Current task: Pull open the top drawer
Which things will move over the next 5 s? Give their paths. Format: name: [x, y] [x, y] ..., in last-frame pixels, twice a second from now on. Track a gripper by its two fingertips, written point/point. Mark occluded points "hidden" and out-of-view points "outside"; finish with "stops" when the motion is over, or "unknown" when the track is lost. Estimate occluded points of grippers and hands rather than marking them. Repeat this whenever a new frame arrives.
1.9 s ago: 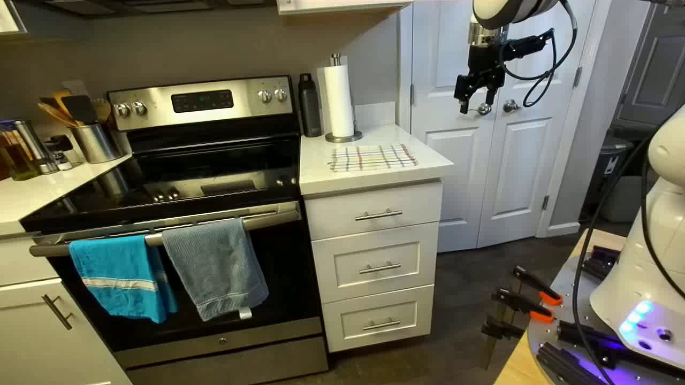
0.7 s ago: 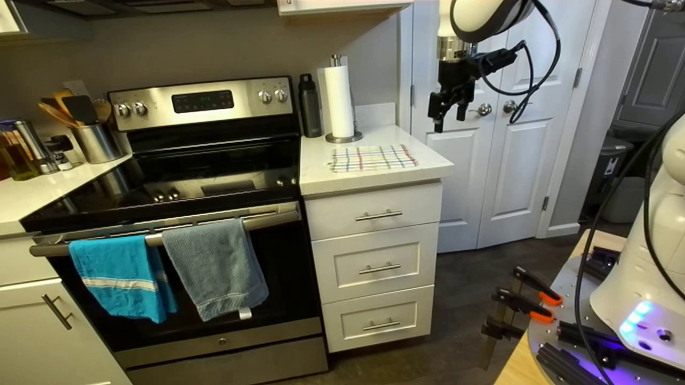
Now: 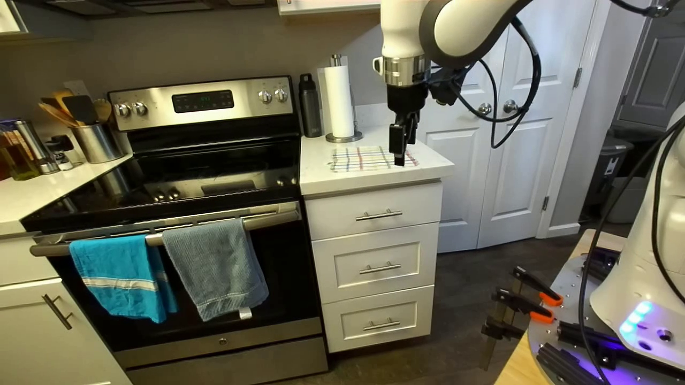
gripper: [410, 144]/[399, 164] [383, 162]/[382, 186] [384, 183]/[385, 207] [383, 185]/[384, 208] [379, 188]/[382, 211] [365, 202]/[372, 225] [358, 205]/[366, 229] [361, 212]/[368, 236] [365, 226]/[373, 252] [372, 211]/[376, 237] [379, 205]/[375, 232]

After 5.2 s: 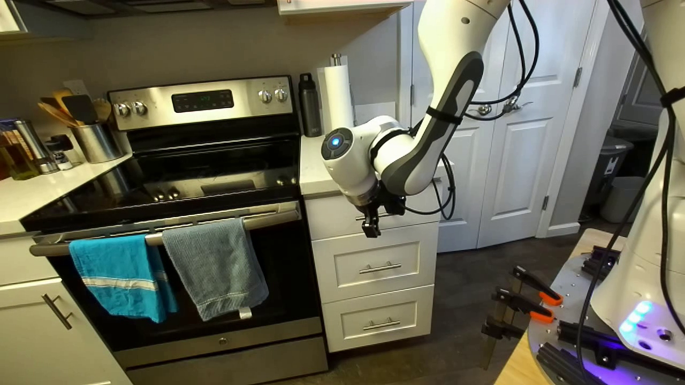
white drawer with metal handle: [375, 211] [375, 211] [375, 211] [375, 211] [375, 211] [375, 211] [375, 211] [375, 212] [378, 217] [382, 224] [387, 231]
gripper: [380, 205]/[377, 232] [382, 206]/[383, 232] [379, 213]/[383, 238] [377, 216]/[383, 240] [377, 215]/[380, 241] [377, 215]/[378, 240] [377, 215]/[375, 239] [378, 218]/[379, 240] [379, 221]/[385, 243] [383, 228]/[391, 250] [395, 250]/[412, 275]

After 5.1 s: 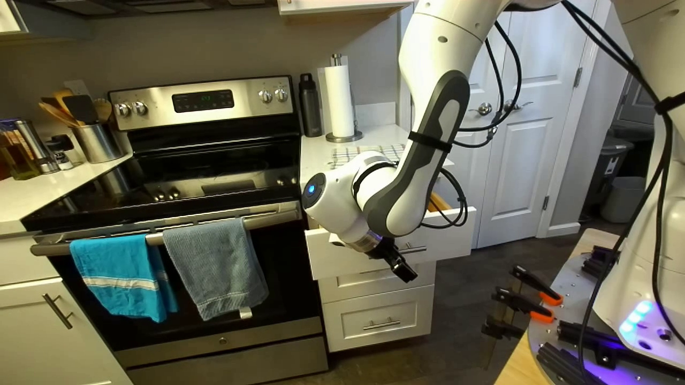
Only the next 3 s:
gripper: [396, 251]/[413, 275] [395, 249]/[411, 273] [394, 249]/[410, 273] [375, 235]/[394, 260] [361, 231]/[378, 257] [362, 226]/[371, 253] [355, 218]/[359, 245]

